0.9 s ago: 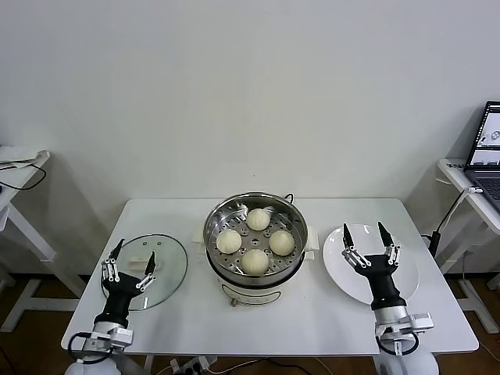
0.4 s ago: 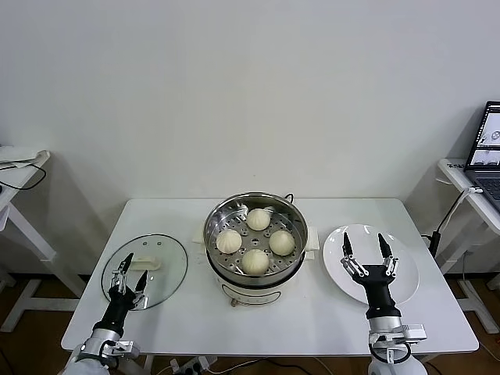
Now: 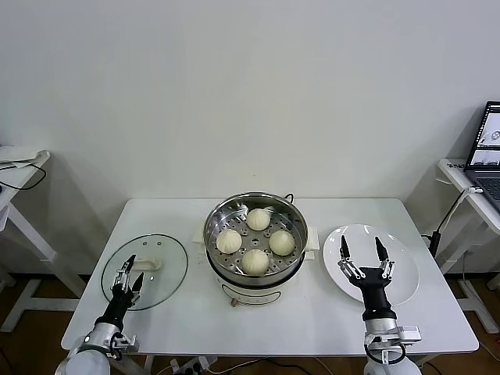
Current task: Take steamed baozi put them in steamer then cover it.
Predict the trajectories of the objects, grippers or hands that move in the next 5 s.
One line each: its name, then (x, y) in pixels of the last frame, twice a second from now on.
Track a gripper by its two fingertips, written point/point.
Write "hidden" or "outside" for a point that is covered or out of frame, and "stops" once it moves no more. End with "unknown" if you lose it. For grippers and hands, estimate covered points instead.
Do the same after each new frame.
glass lid with white handle: (145, 271) (145, 271) (144, 271) (143, 271) (144, 268) (148, 256) (153, 243) (179, 235) (219, 229) (242, 226) (253, 228)
robot's left gripper: (134, 253)/(144, 271) (135, 245)/(142, 264) (139, 238)/(146, 256) (140, 240)/(144, 251) (142, 241)/(143, 244) (120, 225)/(121, 228) (129, 205)/(131, 208) (180, 199)/(182, 202) (216, 194)/(217, 197) (241, 193)/(241, 197) (252, 193)/(253, 196)
robot's right gripper: (378, 238)/(346, 236) (373, 241)/(340, 240) (369, 245)/(336, 245) (365, 247)/(333, 247) (363, 246)/(331, 247) (364, 243)/(332, 244) (369, 242)/(336, 242) (379, 246)/(346, 245) (382, 248)/(348, 246) (382, 251)/(348, 250) (380, 253)/(347, 251)

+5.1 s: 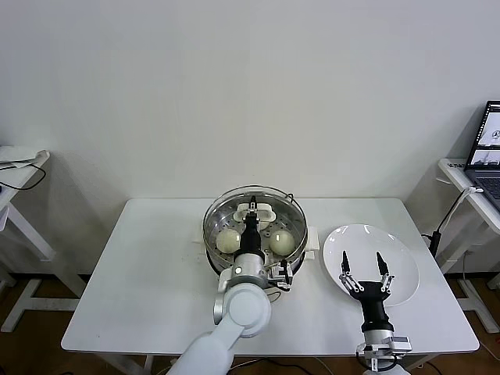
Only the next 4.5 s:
robot's left gripper: (254, 193)/(254, 197) (255, 197)/(255, 200) (254, 199)/(254, 202) (255, 200)/(256, 203) (256, 201)/(256, 205) (254, 199)/(254, 216) (231, 197)/(238, 220) (161, 207)/(192, 226) (134, 228)/(171, 239) (127, 235)/(165, 244)
robot's right gripper: (379, 252)/(346, 251) (378, 252)/(345, 251) (376, 251)/(343, 251) (374, 251)/(341, 251) (373, 251)/(340, 251) (370, 250)/(338, 251) (371, 249)/(339, 250) (376, 243)/(343, 244) (379, 236)/(345, 237) (377, 236)/(342, 237)

